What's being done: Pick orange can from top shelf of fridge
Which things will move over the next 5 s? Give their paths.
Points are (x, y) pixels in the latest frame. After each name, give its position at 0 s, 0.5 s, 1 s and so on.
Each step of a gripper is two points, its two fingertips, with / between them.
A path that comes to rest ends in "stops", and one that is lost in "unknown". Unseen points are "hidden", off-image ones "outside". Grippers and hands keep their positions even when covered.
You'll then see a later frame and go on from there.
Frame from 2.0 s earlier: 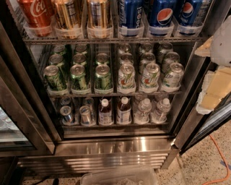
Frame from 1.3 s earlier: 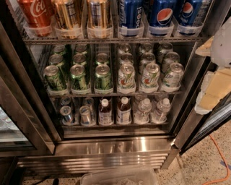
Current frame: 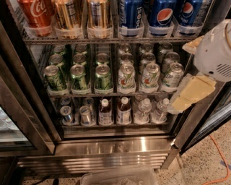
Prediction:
robot gripper: (170, 111)/(183, 47) (141, 109)/(163, 48) (103, 104)/(137, 44) (88, 97)/(124, 39) (85, 96)/(123, 38) (63, 90)/(113, 41) (52, 76)/(114, 38) (58, 57)/(124, 30) (59, 49)/(126, 27) (60, 41)/(128, 24) (62, 38)/(129, 20)

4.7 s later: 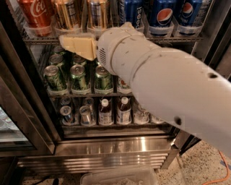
robot gripper: (61, 38)/(128, 23) (63, 38)/(129, 18) (65, 38)/(129, 13) (67, 36)/(128, 9) (68, 32)/(124, 8) (69, 27)/(120, 7) (71, 23)/(117, 6) (74, 21)/(116, 6) (76, 19)/(116, 6) (77, 16)/(116, 5) (77, 13)/(116, 4)

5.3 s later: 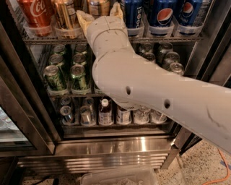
orange can: (99, 15) (99, 15) (99, 15) (99, 15) (99, 15) (99, 15) (99, 14) (99, 8) (99, 6) (100, 3) (100, 1)
robot gripper: (78, 12)/(117, 3) (80, 11)/(116, 4) (82, 11)/(114, 5) (84, 11)/(113, 6) (84, 11)/(113, 6) (84, 11)/(113, 6) (83, 10)/(113, 5) (82, 5)/(112, 1) (82, 3)/(112, 1) (82, 1)/(112, 0) (82, 0)/(113, 0)

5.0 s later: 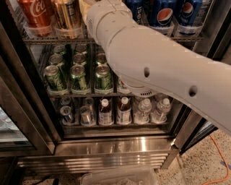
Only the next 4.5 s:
orange can: (100, 1) (104, 4) (110, 8) (124, 22) (126, 28) (125, 31) (131, 47) (126, 63) (123, 77) (120, 86)
robot gripper: (82, 0)/(113, 0) (84, 1)/(116, 0) (88, 4)/(120, 0) (107, 18)/(132, 12) (110, 26)/(134, 20) (109, 29)/(132, 22) (115, 45)/(137, 38) (112, 62)/(132, 54) (107, 77)/(126, 66) (105, 88)/(123, 74)

